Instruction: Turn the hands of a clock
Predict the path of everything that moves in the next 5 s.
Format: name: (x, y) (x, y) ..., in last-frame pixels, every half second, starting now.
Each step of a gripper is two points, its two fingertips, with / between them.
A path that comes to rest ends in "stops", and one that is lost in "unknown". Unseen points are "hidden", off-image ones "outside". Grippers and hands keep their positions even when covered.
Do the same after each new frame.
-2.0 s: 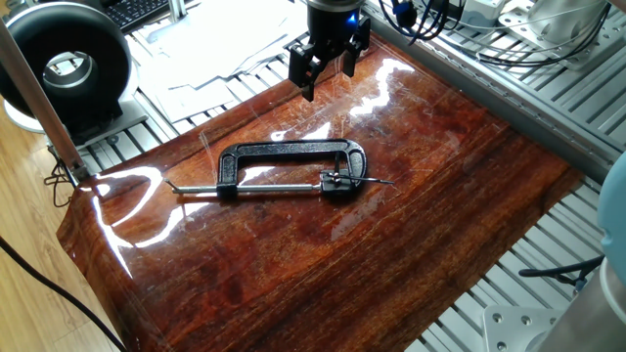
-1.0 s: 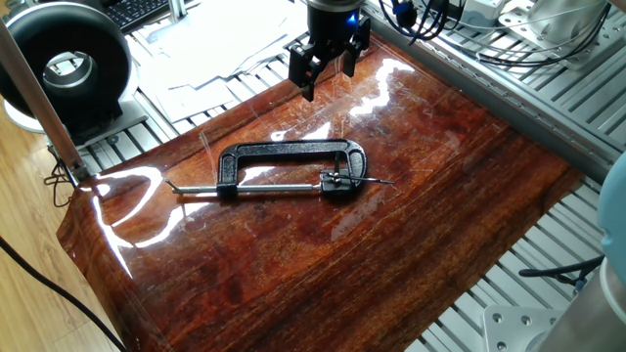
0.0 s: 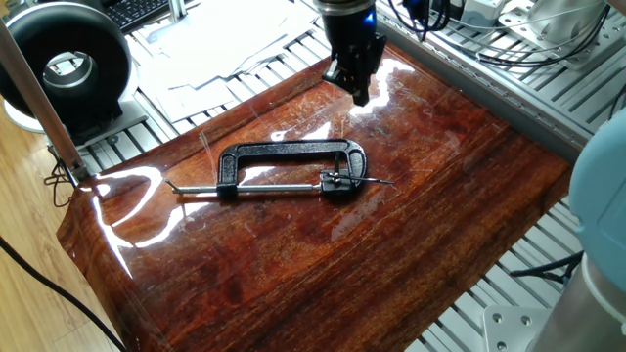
gripper: (362, 104)/(363, 104) (364, 105)/(365, 104) (358, 101)/(359, 101) (352, 97)/(352, 97) (352, 95)/(353, 94) (356, 102)/(357, 102) (364, 123)/(364, 123) (373, 133)/(373, 133) (384, 135)/(384, 135) (386, 137)/(386, 136) (387, 151)/(387, 151)

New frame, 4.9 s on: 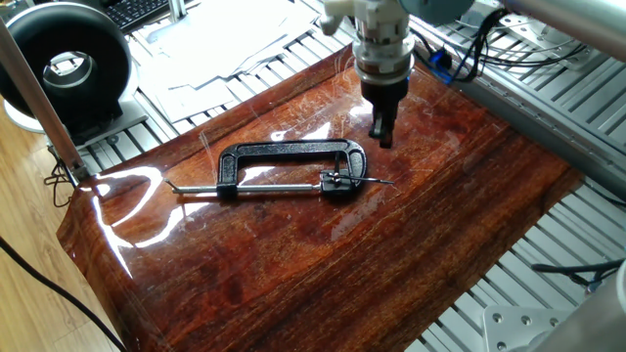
thin black clock hand: (362, 179) (362, 179) (362, 179) (362, 181) (360, 185) (356, 190) (351, 193) (345, 195) (340, 197) stops
gripper: (386, 146)/(386, 146) (388, 158)/(388, 158) (385, 172)/(385, 171) (384, 185)/(384, 185) (381, 193)/(382, 193) (376, 197)/(376, 197) (368, 200)/(369, 200) (358, 201)/(358, 201) (350, 199)/(350, 199) (347, 196)/(348, 196) (355, 192)/(355, 192)

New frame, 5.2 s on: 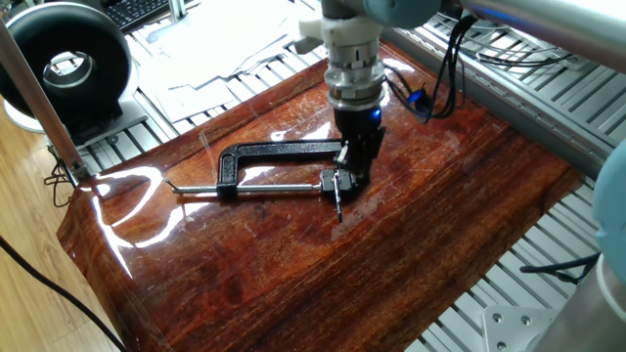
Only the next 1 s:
gripper: (363, 185)/(364, 184) (362, 153)/(363, 153) (352, 123)/(352, 123)

